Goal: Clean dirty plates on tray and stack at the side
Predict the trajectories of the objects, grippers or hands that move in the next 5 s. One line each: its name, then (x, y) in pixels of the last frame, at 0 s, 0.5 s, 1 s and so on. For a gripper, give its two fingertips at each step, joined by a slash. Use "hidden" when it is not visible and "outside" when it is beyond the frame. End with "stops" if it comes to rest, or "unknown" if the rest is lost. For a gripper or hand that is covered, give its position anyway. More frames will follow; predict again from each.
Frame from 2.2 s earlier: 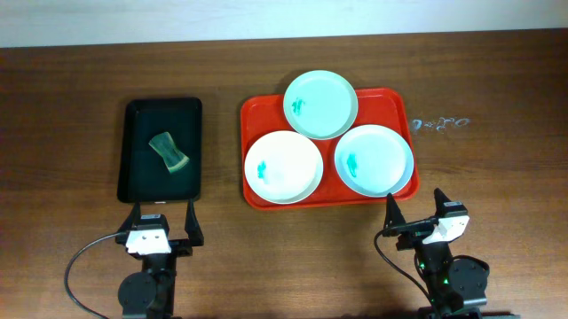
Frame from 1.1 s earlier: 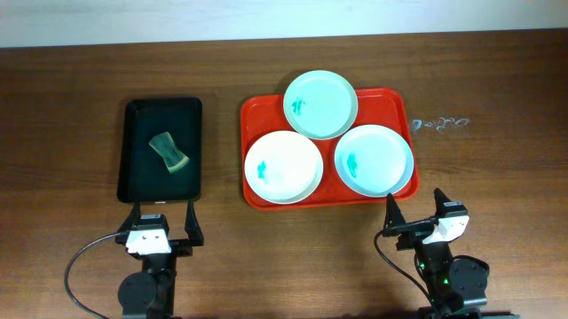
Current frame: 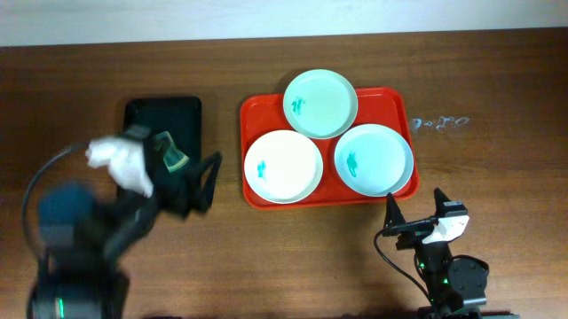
green sponge: (169, 152) (169, 152) (170, 152) (170, 158) (167, 155) (164, 156) (157, 141) (195, 142) (266, 163) (293, 167) (293, 166)
robot's left gripper: (165, 136)/(214, 152) (128, 143)/(161, 116) (157, 143)/(174, 132) (156, 153)/(178, 139) (167, 168)/(174, 164) (162, 161)/(166, 159) (165, 155)/(165, 155) (163, 138)/(163, 138) (254, 149)/(254, 149) (258, 143)/(297, 135) (182, 142)/(228, 128)
robot's right gripper: (390, 195)/(434, 190) (390, 195)/(434, 190) (390, 195)/(434, 190) (390, 195)/(434, 190) (390, 195)/(434, 190) (390, 195)/(434, 190) (390, 195)/(434, 190) (390, 195)/(434, 190) (390, 195)/(434, 190) (390, 195)/(434, 190) (369, 210)/(391, 193)

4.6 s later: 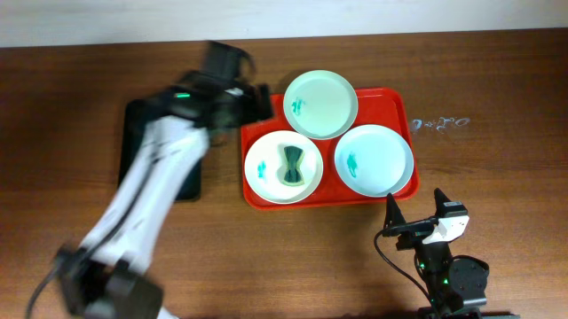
green sponge: (293, 166) (293, 166) (293, 166) (293, 166) (293, 166) (293, 167) (293, 168) (293, 168) (260, 169) (277, 163) (245, 161)
robot's left gripper: (225, 116)/(268, 104) (181, 142)/(228, 128) (181, 143)/(228, 129) (181, 143)/(228, 130) (184, 144)/(231, 130) (243, 156)/(265, 153) (286, 170)/(302, 168) (284, 170)/(300, 170) (248, 169)/(248, 169) (283, 158)/(283, 158) (240, 159)/(240, 159)
robot's right gripper: (390, 195)/(434, 190) (392, 234)/(402, 194) (396, 142)/(442, 148) (317, 163)/(334, 162) (315, 167)/(326, 166) (316, 170)/(322, 170) (316, 173)/(320, 173) (316, 173)/(320, 173) (316, 173)/(317, 173) (315, 173)/(315, 173) (325, 168)/(325, 168)

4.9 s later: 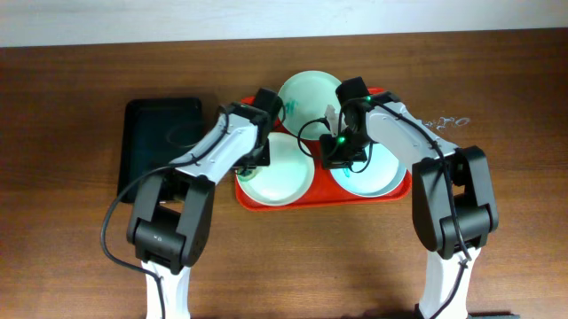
green sponge: (251, 163) (207, 148) (174, 136) (174, 136) (174, 136) (174, 136) (174, 136) (174, 136) (174, 135) (183, 134) (221, 138)
white plate: (275, 169) (274, 167) (283, 158) (319, 132) (356, 106) (400, 96) (450, 122) stops
pale green plate: (314, 105) (314, 105) (313, 105) (313, 105) (313, 105) (313, 105) (313, 105) (313, 105) (309, 108) (291, 128) (277, 160)
robot's left gripper: (243, 164)/(243, 164) (200, 130)/(200, 130) (169, 134)/(169, 134) (165, 133)/(165, 133) (167, 132)/(167, 132) (167, 132)/(167, 132) (168, 132)/(168, 132) (168, 132)/(168, 132) (169, 132)/(169, 132) (171, 132)/(171, 132) (226, 136)/(226, 136)
robot's right gripper: (324, 168)/(324, 168) (305, 160)/(323, 157) (310, 164)/(310, 164) (330, 118)/(330, 118) (324, 90)/(324, 90) (464, 105)/(464, 105) (493, 107)/(511, 124) (343, 84)/(368, 79) (340, 105)/(356, 102) (324, 123)/(324, 123) (307, 151)/(309, 150)

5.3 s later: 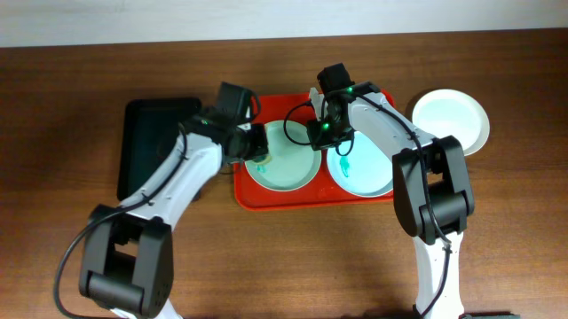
green sponge: (259, 151) (273, 159) (270, 155) (267, 152) hidden hidden hidden hidden hidden hidden hidden
pale green plate: (283, 155) (283, 154) (281, 154) (287, 150) (311, 141) (335, 133) (386, 121) (454, 114) (451, 121) stops
light blue plate: (367, 160) (367, 160) (367, 160) (367, 160) (367, 160) (367, 160) (367, 160) (367, 160) (367, 160) (361, 161) (346, 163)
robot's left gripper: (258, 146)/(258, 146) (273, 158)/(273, 158) (259, 145)/(259, 145) (240, 155)/(240, 155) (140, 128)/(140, 128) (126, 131)/(126, 131) (135, 127)/(135, 127) (137, 126)/(137, 126) (137, 126)/(137, 126) (138, 126)/(138, 126) (149, 122)/(149, 122)
robot's right gripper: (316, 145)/(316, 145) (316, 145)/(316, 145) (312, 145)/(313, 145) (309, 145)/(309, 145) (326, 84)/(326, 84) (321, 84)/(321, 84) (453, 118)/(454, 118) (482, 121)/(510, 139) (372, 132)/(403, 123) (380, 161)/(404, 152) (359, 163)/(380, 158)

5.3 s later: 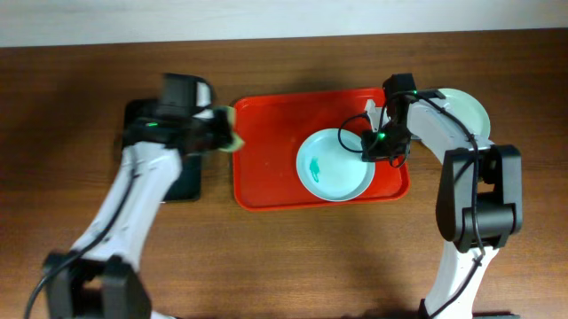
green sponge: (231, 129) (278, 146) (272, 153) (231, 142) (187, 134) (165, 158) stops
light blue plate: (335, 165) (305, 162) (290, 159) (288, 159) (290, 157) (304, 150) (313, 103) (399, 90) (453, 121) stops
robot's left gripper: (226, 131)/(226, 131) (295, 158)/(295, 158) (255, 155)/(255, 155) (255, 161)/(255, 161) (159, 133)/(159, 133) (144, 158)/(178, 136) (147, 153)/(180, 129) stops
robot's right gripper: (364, 160)/(368, 159) (329, 157)/(329, 157) (323, 158)/(324, 158) (323, 158)/(323, 158) (324, 157)/(324, 157) (340, 137)/(340, 137) (322, 91)/(322, 91) (440, 98)/(440, 98) (476, 123)/(496, 139) (466, 129)/(508, 153) (451, 161)/(499, 181)

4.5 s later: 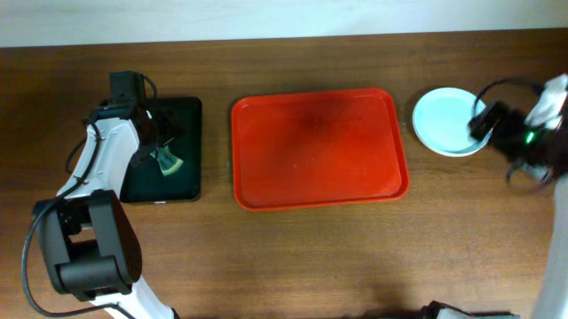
robot's left gripper: (147, 152)/(180, 129) (147, 152)/(180, 129) (147, 152)/(180, 129) (147, 152)/(180, 129) (147, 152)/(180, 129) (147, 152)/(180, 129) (147, 152)/(180, 129) (115, 141)/(155, 116) (119, 183)/(172, 176) (138, 190)/(190, 192) (138, 204)/(186, 199)
robot's right gripper: (466, 129)/(508, 153) (451, 161)/(499, 181) (407, 198)/(456, 192) (395, 190)/(440, 183) (404, 186)/(449, 185) (400, 192)/(443, 192) stops

